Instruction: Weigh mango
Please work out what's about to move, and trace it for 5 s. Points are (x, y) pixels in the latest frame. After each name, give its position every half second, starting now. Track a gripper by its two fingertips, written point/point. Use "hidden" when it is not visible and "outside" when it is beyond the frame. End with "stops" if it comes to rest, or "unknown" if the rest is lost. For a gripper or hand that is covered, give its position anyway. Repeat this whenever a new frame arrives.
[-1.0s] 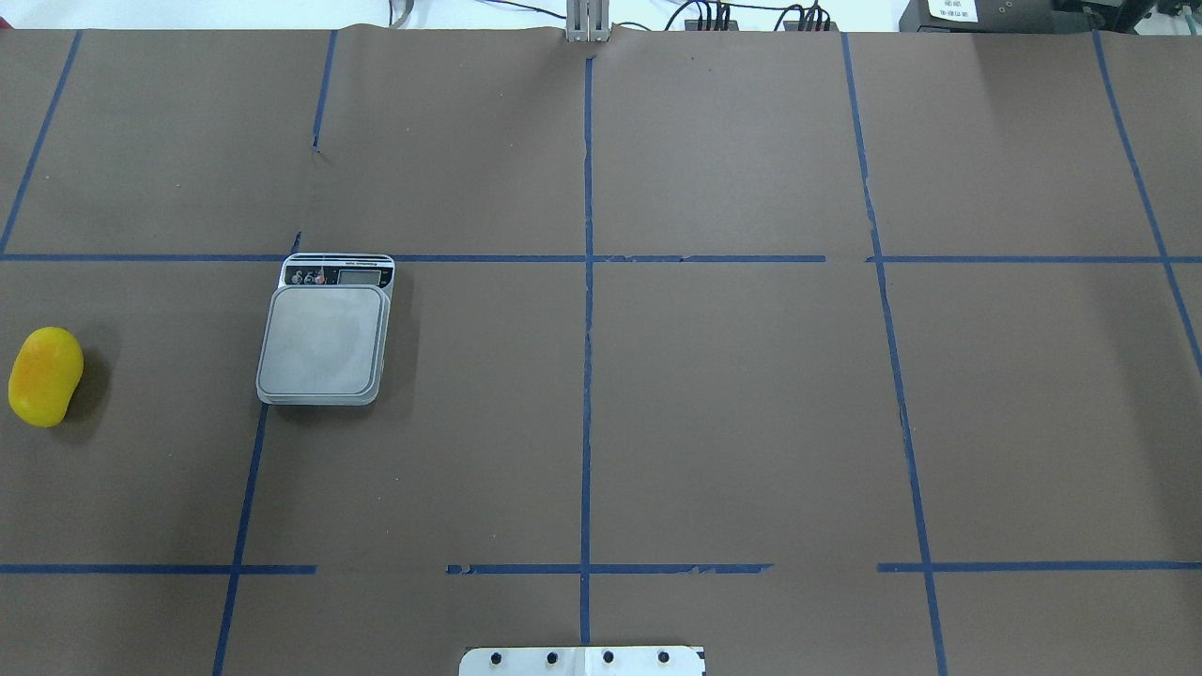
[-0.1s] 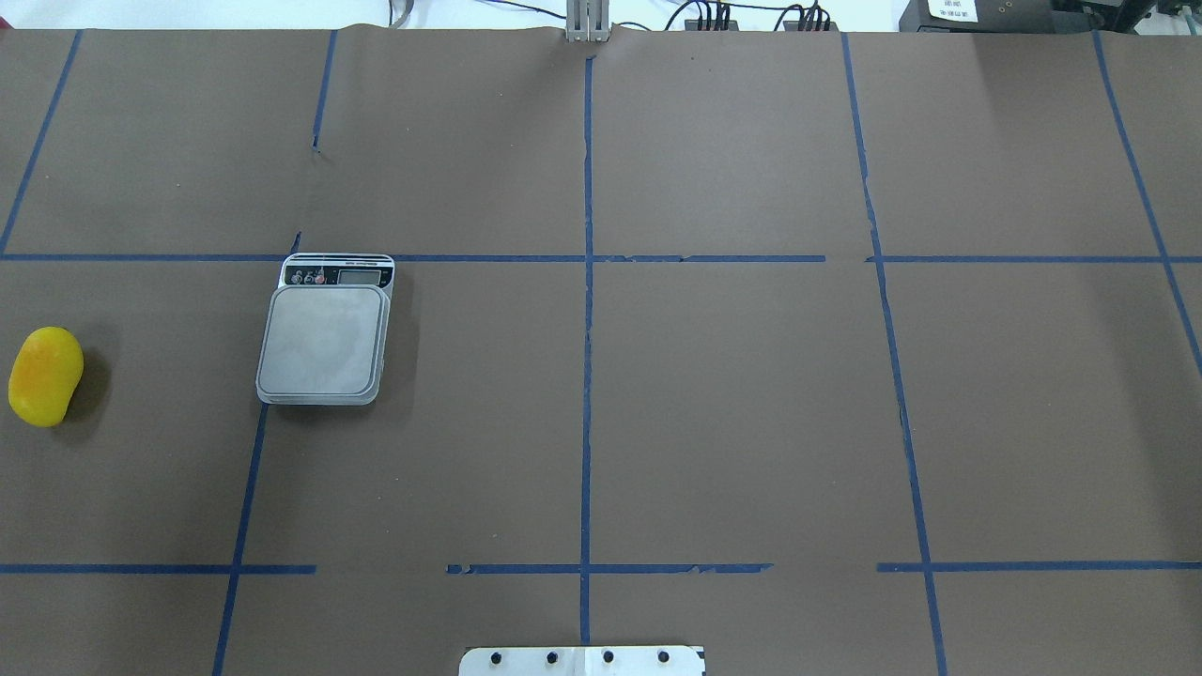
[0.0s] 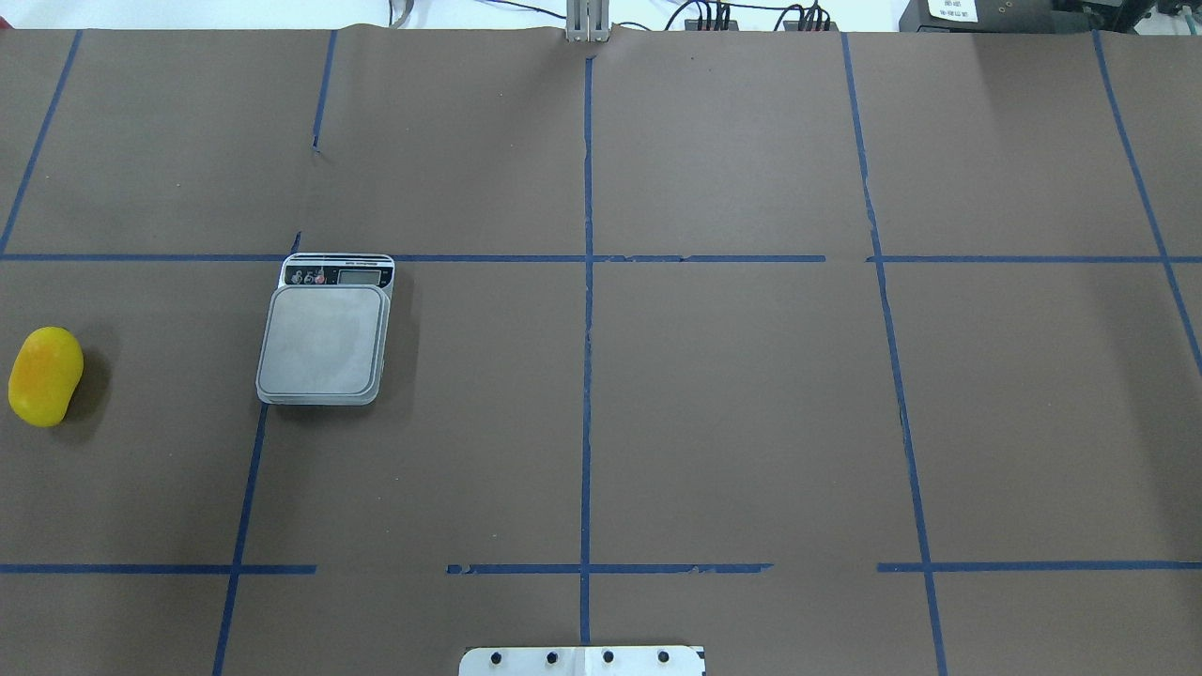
yellow mango: (45, 376) (45, 376) (45, 376) (45, 376) (45, 376) (105, 355) (190, 326) (262, 317) (317, 334) (315, 333) (314, 323)
robot gripper: outside outside outside outside (86, 383)/(8, 376) (145, 359)/(70, 354) (226, 325)/(157, 323) (296, 313)/(230, 314) (351, 329)/(285, 332) (349, 325)/(282, 331) (346, 302)/(269, 317)

